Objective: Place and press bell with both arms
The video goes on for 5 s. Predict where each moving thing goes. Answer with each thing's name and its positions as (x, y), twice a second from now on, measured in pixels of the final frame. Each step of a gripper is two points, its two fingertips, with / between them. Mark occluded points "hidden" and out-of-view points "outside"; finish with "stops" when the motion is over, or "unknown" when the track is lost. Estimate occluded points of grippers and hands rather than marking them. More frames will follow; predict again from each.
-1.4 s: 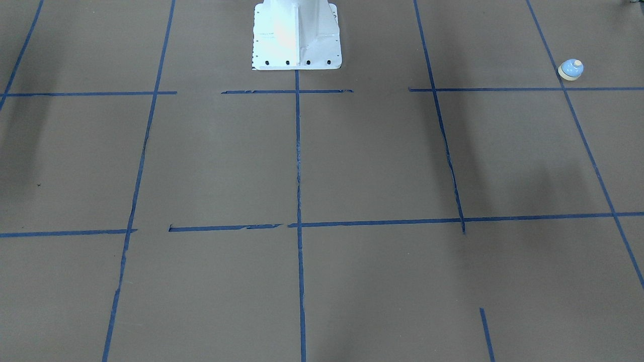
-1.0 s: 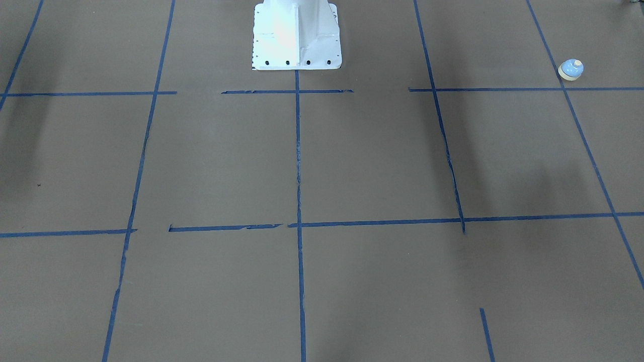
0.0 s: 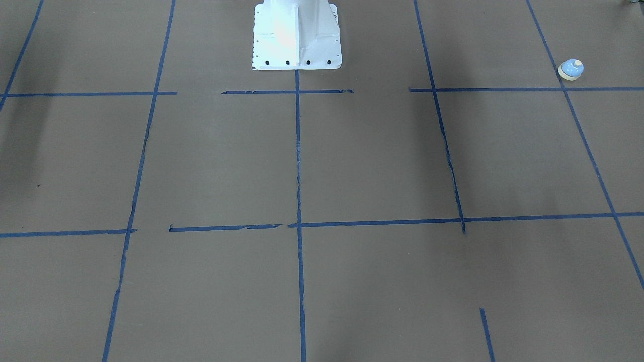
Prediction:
small blue bell: (571, 69) (571, 69) (571, 69) (571, 69) (571, 69) (571, 69) (570, 71) (570, 79) (570, 87) (554, 100) (511, 124)
robot's left gripper: outside (642, 90)/(608, 83) (608, 86)/(578, 78) (595, 80)/(567, 73) (586, 76)/(559, 68) (585, 75)/(557, 69) (583, 74)/(558, 69) (580, 75)/(561, 71) (580, 86)/(560, 81) (570, 105)/(550, 100) (546, 135)/(525, 131)

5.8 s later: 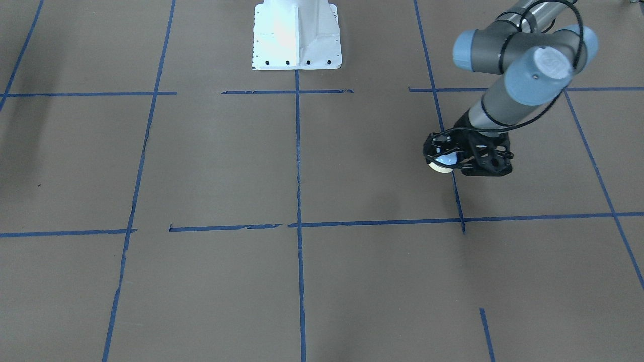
small blue bell: (445, 160) (393, 180) (342, 200) (297, 217) stops
robot's left gripper: (453, 161)/(428, 161) (369, 175)/(344, 179) (323, 197)/(299, 204) (305, 209)/(281, 216) (309, 211)/(284, 218) (328, 216)/(292, 225) (405, 195)/(366, 199) (549, 174)/(506, 167) outside/(618, 143) outside outside
robot's right gripper: outside outside outside outside outside outside outside outside (84, 169)/(41, 184) (199, 169)/(158, 178) (280, 185)/(253, 185)

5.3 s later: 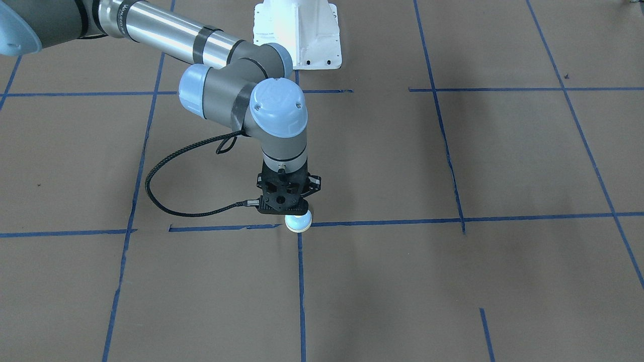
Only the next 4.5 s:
robot's right gripper: (295, 205)/(290, 205) (298, 216)/(298, 216) (299, 216)/(299, 216) (300, 218)/(299, 218) (303, 218)/(302, 218) (312, 220)/(301, 219) (265, 233)/(224, 233) (121, 211)/(71, 218) (17, 156)/outside outside

